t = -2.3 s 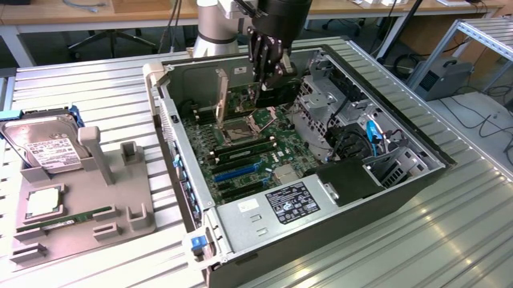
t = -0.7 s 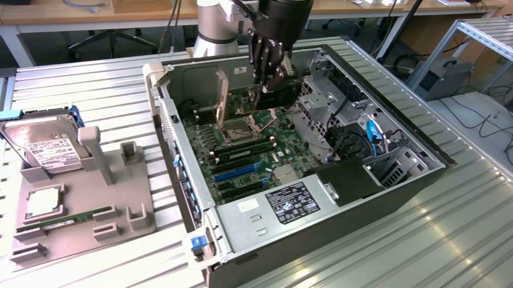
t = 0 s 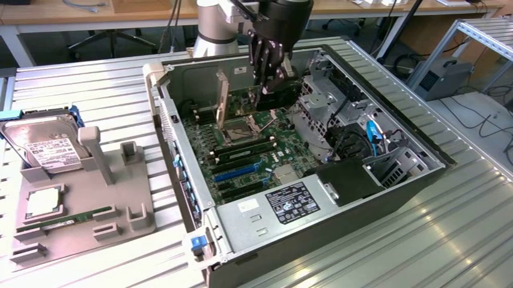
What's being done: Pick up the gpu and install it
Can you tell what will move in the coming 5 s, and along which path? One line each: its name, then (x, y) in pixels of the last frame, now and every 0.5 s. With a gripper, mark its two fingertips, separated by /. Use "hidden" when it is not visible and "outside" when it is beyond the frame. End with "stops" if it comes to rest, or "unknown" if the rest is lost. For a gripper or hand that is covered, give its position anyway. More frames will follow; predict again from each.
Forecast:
graphics card with metal bracket: (259, 102) (259, 103) (259, 103) (259, 105) (258, 112) (257, 114) (257, 114) (257, 115) (258, 117) (259, 120) (260, 123)
gripper: (258, 93)/(262, 100) (258, 94)/(262, 100) (258, 94)/(262, 101) (258, 95)/(262, 101) (258, 96)/(262, 102) (256, 105)/(260, 112) (256, 105)/(260, 112) (256, 106)/(260, 113) (256, 108)/(260, 115) (257, 111)/(262, 118) (259, 114)/(263, 121)

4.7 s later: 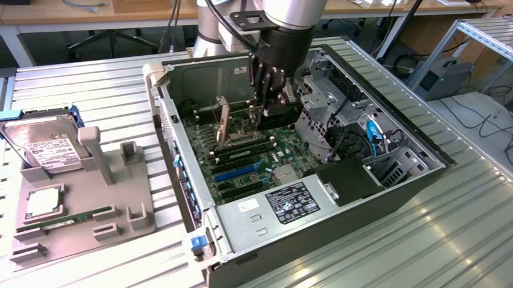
graphics card with metal bracket: (260, 122) (260, 124) (261, 126) (261, 128) (262, 130) (262, 131) stops
gripper: (258, 112)/(262, 119) (260, 115)/(264, 122) (261, 117)/(265, 125) (262, 119)/(266, 127) (262, 121)/(266, 129) (262, 122)/(266, 130) stops

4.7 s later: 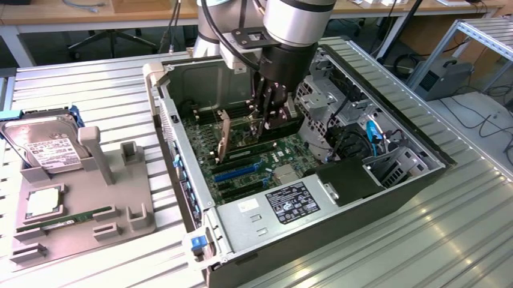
gripper: (260, 125)/(264, 133) (260, 125)/(264, 133) (259, 126)/(264, 133) (259, 126)/(263, 134) (259, 127)/(263, 134) (258, 127)/(262, 135) (257, 129)/(261, 136) (254, 130)/(258, 138) stops

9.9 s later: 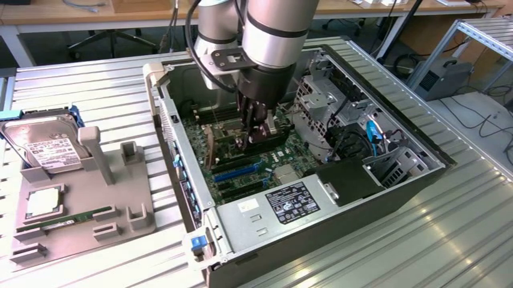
graphics card with metal bracket: (247, 144) (247, 145) (246, 145) (246, 146) (246, 146) (245, 147) (244, 149) (244, 150) (243, 152) stops
gripper: (246, 138)/(249, 145) (246, 139)/(249, 146) (245, 139)/(249, 147) (245, 140)/(249, 147) (245, 140)/(248, 148) (244, 141)/(247, 149) (243, 143)/(247, 151) (241, 145)/(245, 153) (241, 146)/(244, 154) stops

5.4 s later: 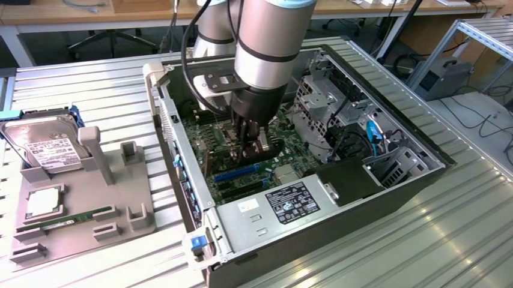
graphics card with metal bracket: (242, 155) (242, 156) (240, 157) (236, 159) (234, 160) (232, 161) (232, 163) stops
gripper: (240, 151)/(244, 159) (240, 152)/(244, 160) (239, 153)/(242, 160) (236, 153)/(239, 161) (233, 155)/(236, 163) (233, 156)/(236, 164) stops

